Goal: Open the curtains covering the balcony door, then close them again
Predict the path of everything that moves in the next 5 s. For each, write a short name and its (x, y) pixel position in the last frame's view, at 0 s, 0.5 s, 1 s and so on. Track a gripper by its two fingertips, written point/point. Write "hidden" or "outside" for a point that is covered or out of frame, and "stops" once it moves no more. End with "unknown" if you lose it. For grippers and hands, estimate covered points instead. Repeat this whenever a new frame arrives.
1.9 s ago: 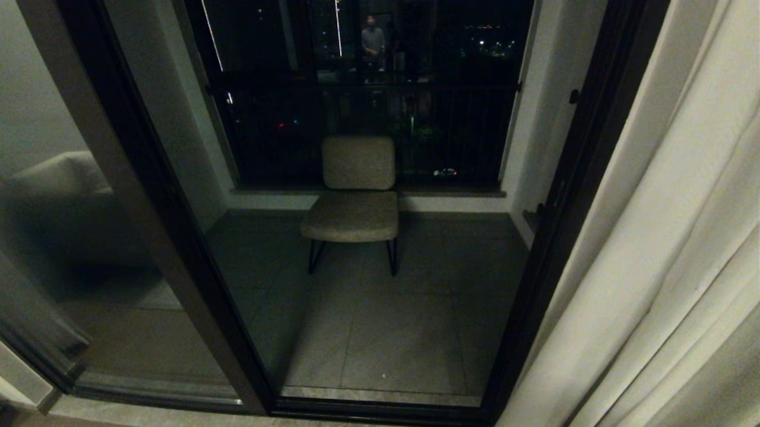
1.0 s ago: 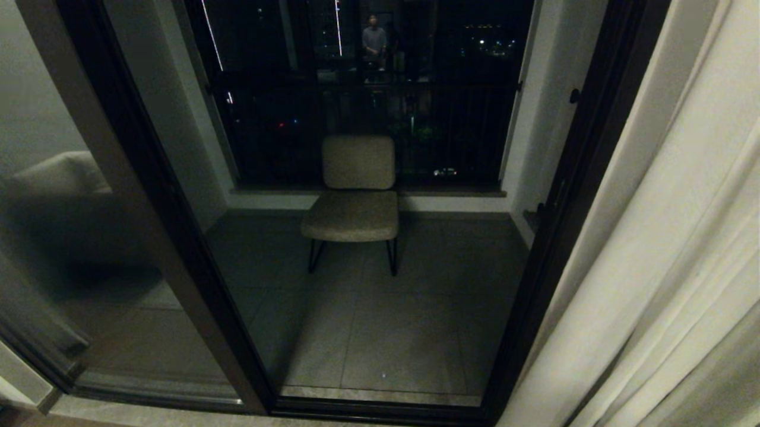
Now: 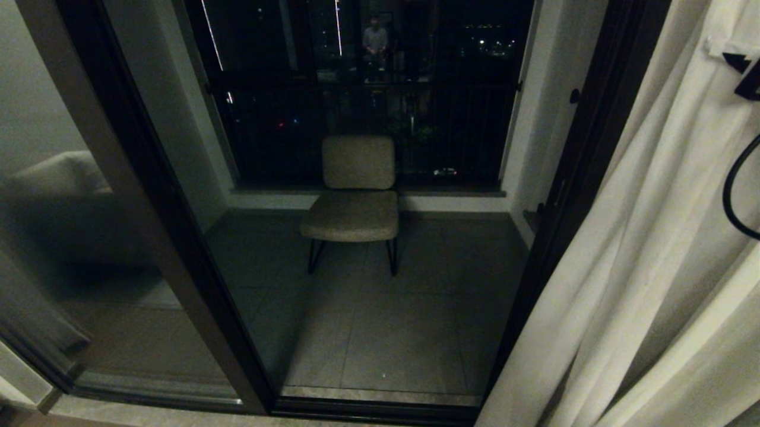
white sheer curtain: (663, 263) (660, 263) (662, 263) (663, 264) (675, 277) (685, 289) (679, 280) (672, 275) (669, 274) (666, 273) (660, 272)
white sheer curtain: hidden hidden hidden hidden hidden (8, 414) (13, 407) (19, 402) (24, 398) (30, 391) (37, 383)
robot's right gripper: (706, 50)/(708, 50) (708, 54)/(710, 54) (708, 56)/(711, 56) (713, 60)/(715, 60) (716, 64)/(718, 65) (716, 64)/(718, 65) (703, 58)/(705, 58) (687, 48)/(689, 48) (679, 51)/(681, 52) (676, 50)/(679, 51) (667, 53)/(669, 54)

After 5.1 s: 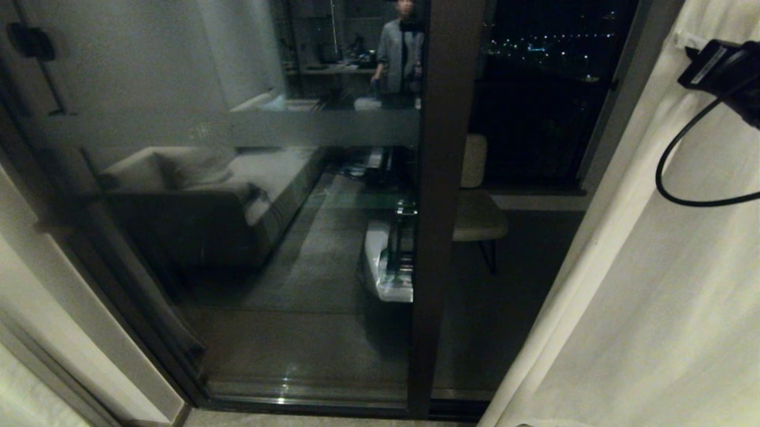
white sheer curtain: (659, 272) (658, 269) (659, 262) (660, 260) (659, 262) (655, 263) (653, 261) (643, 245) (632, 231) (621, 231) (622, 237)
white sheer curtain: (38, 382) (44, 372) (52, 361) (58, 349) (64, 335) (68, 327) stops
robot's right gripper: (666, 54)/(668, 54) (662, 56)/(664, 56) (663, 54)/(665, 55) (665, 52)/(667, 53) (665, 52)/(667, 52) (666, 51)/(668, 52) (666, 51)/(669, 51) (627, 41)/(630, 41) (556, 45)/(558, 45) (535, 51)/(537, 50) (571, 47)/(573, 47)

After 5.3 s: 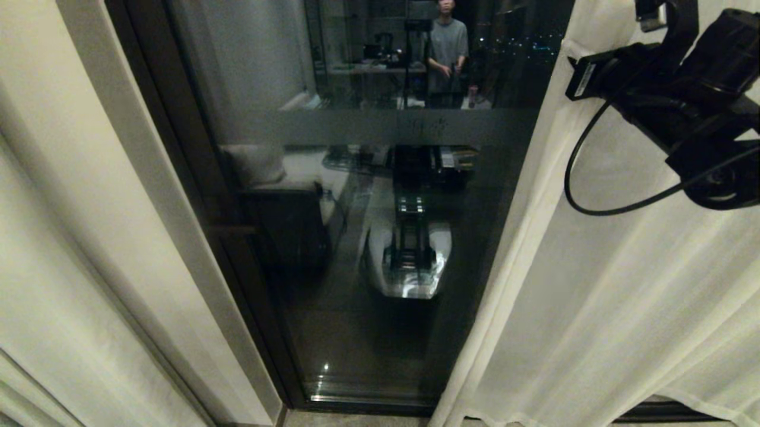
white sheer curtain: (625, 238) (642, 248) (655, 254) (658, 256) (657, 254) (655, 250) (654, 250) (655, 250) (656, 251) (657, 251) (664, 263)
robot's right gripper: (566, 48)/(584, 45) (583, 51)/(634, 43) (708, 126)/outside outside outside outside outside stops

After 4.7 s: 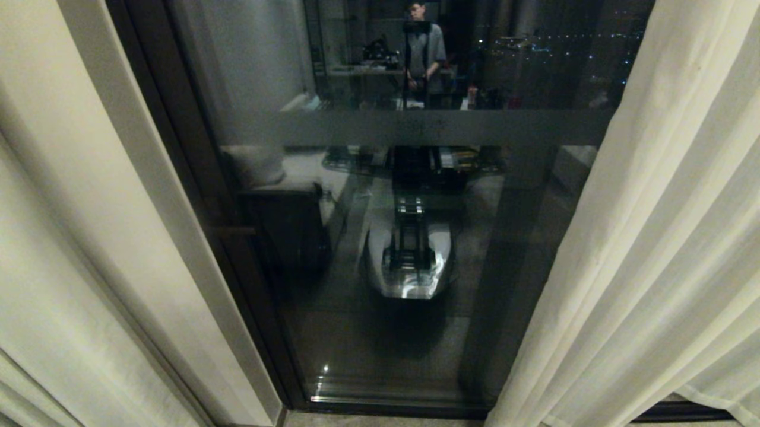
white sheer curtain: (657, 251) (671, 273) (684, 294) (695, 308) stops
white sheer curtain: (68, 327) (74, 308) (81, 288) (85, 275) stops
robot's left gripper: outside outside outside outside outside outside outside outside outside/(14, 115) outside/(55, 105) outside/(69, 105)

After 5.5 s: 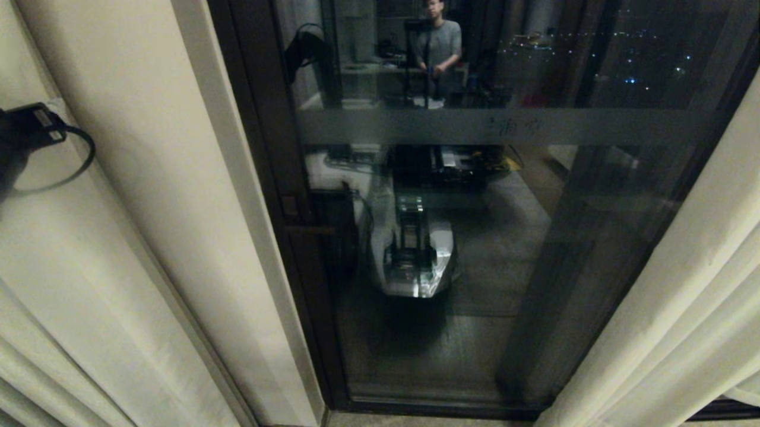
white sheer curtain: (695, 308) (695, 308) (695, 308) (695, 308) (695, 308) (693, 306) (684, 290) (664, 258) (639, 233) (616, 215) (590, 211)
white sheer curtain: (83, 276) (82, 276) (81, 276) (80, 274) (91, 263) (108, 251) (114, 246) (116, 242) (121, 239) stops
robot's left gripper: (1, 129)/(68, 110) (30, 108)/(33, 107) (25, 96)/(28, 96) (34, 79)/(37, 78) (75, 65)/(78, 65) (137, 55)/(140, 55) (157, 53)/(160, 53) (169, 54)/(172, 54) (180, 57)/(182, 57) (194, 65)/(196, 65) (188, 67)/(191, 66)

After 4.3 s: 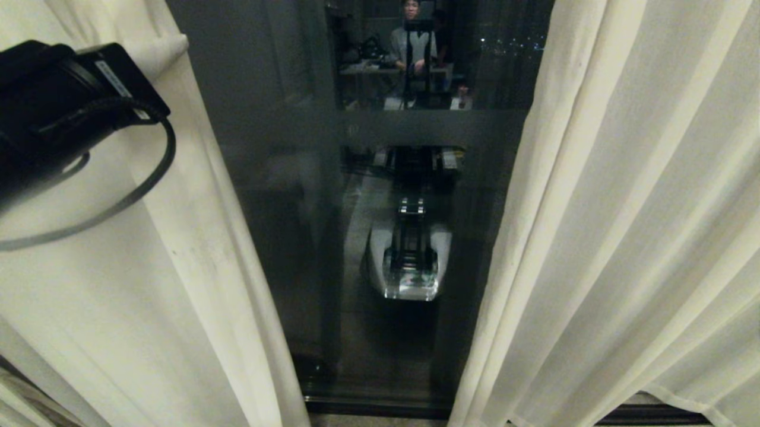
white sheer curtain: (625, 216) (599, 213) (573, 209) (547, 206) (522, 202) (506, 201) (503, 200) (498, 198) stops
robot's left gripper: (189, 57)/(191, 57) (188, 64)/(191, 64) (188, 68)/(190, 67) (190, 70)/(192, 70) (195, 72)/(198, 72) (203, 78)/(205, 78) (207, 83)/(209, 82) (207, 82)/(209, 82) (206, 85)/(209, 85) (200, 94)/(202, 94) (191, 100)/(194, 99)

